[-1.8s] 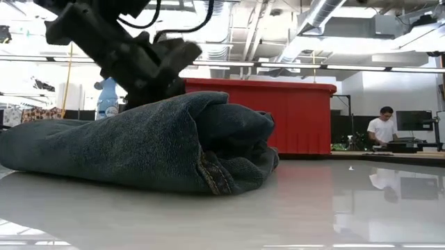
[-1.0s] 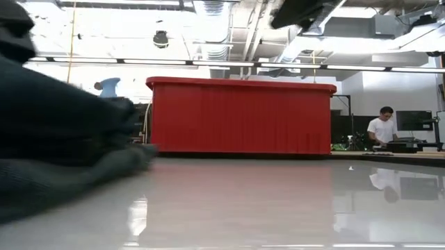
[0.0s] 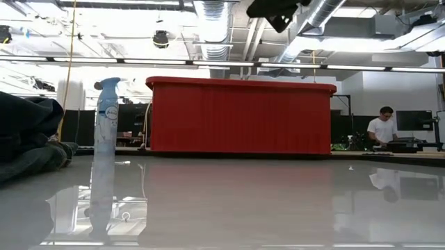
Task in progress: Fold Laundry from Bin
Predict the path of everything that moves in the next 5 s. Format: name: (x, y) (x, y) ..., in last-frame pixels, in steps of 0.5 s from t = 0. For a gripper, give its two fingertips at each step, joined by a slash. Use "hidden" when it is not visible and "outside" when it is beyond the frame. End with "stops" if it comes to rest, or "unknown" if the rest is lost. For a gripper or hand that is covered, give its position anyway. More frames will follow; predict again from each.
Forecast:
robot's left gripper: outside outside outside outside outside (164, 12)/(165, 12) (192, 4)/(201, 2) (197, 28)/(204, 24) (193, 42)/(200, 39) stops
robot's right gripper: (250, 13)/(250, 14) (261, 26)/(261, 27) outside outside outside (251, 17)/(254, 19) (247, 20)/(254, 25) (254, 50)/(261, 53) (244, 98)/(250, 101) (243, 101)/(249, 103) (249, 114)/(255, 117)

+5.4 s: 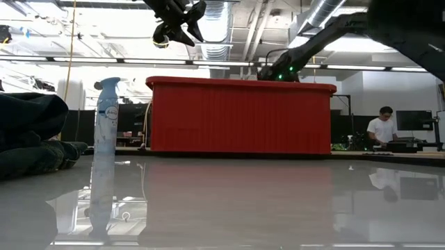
white garment: hidden hidden (261, 96) (268, 58) (265, 40) (274, 62) (252, 51) (248, 43) (257, 43) (260, 43) (254, 42)
robot's left gripper: (194, 46)/(201, 43) (194, 47)/(201, 43) (204, 63)/(209, 58) (213, 100)/(213, 100) (210, 94)/(210, 94) (199, 21)/(199, 20) (178, 34)/(180, 29) (182, 26)/(189, 24) (202, 36)/(209, 40) (203, 28)/(211, 31) (204, 29)/(213, 32)
robot's right gripper: (254, 129)/(259, 131) (254, 129)/(255, 129) (257, 58)/(257, 58) outside outside outside outside outside outside outside outside

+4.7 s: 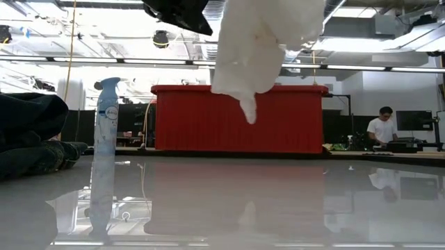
white garment: (261, 43) (248, 42) (252, 42) (255, 43) (257, 43) (256, 43) (258, 43) (261, 43) (252, 47) (221, 69) (183, 102)
robot's left gripper: (204, 28)/(213, 31) (203, 30)/(211, 34) (211, 36)/(219, 39) (216, 34)/(223, 37) (216, 19)/(223, 23) (213, 16)/(220, 21) (215, 31)/(222, 35) (224, 36)/(231, 41) (225, 39)/(226, 40) outside outside

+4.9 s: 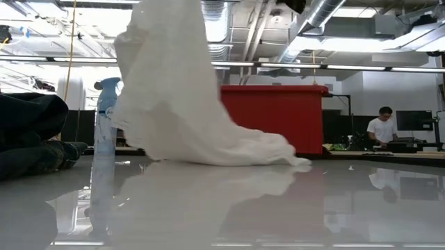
white garment: (182, 101) (187, 102) (181, 103) (178, 106) (179, 108) (180, 111) (181, 112) (161, 111) (155, 115) (154, 112) (156, 110)
robot's left gripper: outside outside outside (166, 1)/(166, 2) (170, 4)/(170, 4) (175, 9)/(175, 9) (170, 23)/(170, 24) (146, 16)/(146, 17) (151, 24)/(151, 25) (144, 23)/(144, 23) (146, 24)/(146, 24)
robot's right gripper: outside/(275, 5) outside outside/(211, 5) (192, 29)/(196, 34) (170, 73)/(176, 75) (195, 88)/(201, 87) (212, 94)/(217, 93) (198, 61)/(201, 65) (127, 39)/(132, 44) (144, 99)/(152, 100) (149, 102)/(160, 103)

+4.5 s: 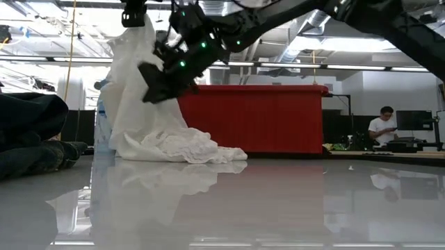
white garment: (154, 112) (156, 110) (159, 108) (161, 106) (160, 104) (184, 90) (205, 75) (218, 68) (237, 85) (232, 82) (226, 79)
robot's left gripper: (144, 23)/(144, 23) (146, 24)/(146, 24) (155, 18)/(155, 19) (166, 9)/(166, 9) (159, 10)/(159, 11) (147, 22)/(147, 22) outside outside (184, 2)/(183, 2) outside outside
robot's right gripper: (144, 99)/(152, 100) (149, 102)/(160, 103) (150, 97)/(162, 99) (158, 99)/(164, 100) (168, 65)/(168, 65) outside outside outside (296, 9)/(296, 8) (300, 0)/(300, 0) outside

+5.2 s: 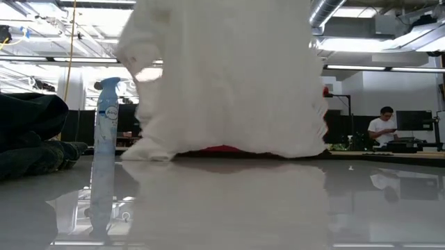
white garment: (224, 78) (213, 103) (201, 128) (195, 147) (188, 154) (184, 158) (184, 159) (184, 159) (184, 159) (184, 159) (206, 158)
robot's left gripper: outside outside outside (182, 94)/(182, 94) (189, 98)/(188, 100) (183, 103)/(180, 108) (173, 106)/(174, 111) (179, 61)/(178, 60) (169, 43)/(168, 39) (168, 42)/(166, 38) (170, 40)/(167, 35)
robot's right gripper: outside outside (295, 25)/(296, 25) (297, 96)/(297, 95) (286, 104)/(292, 100) (280, 103)/(287, 101) (275, 123)/(282, 121) (301, 90)/(297, 99) (364, 130)/(351, 135) (382, 166)/(365, 167) (391, 153)/(391, 153)

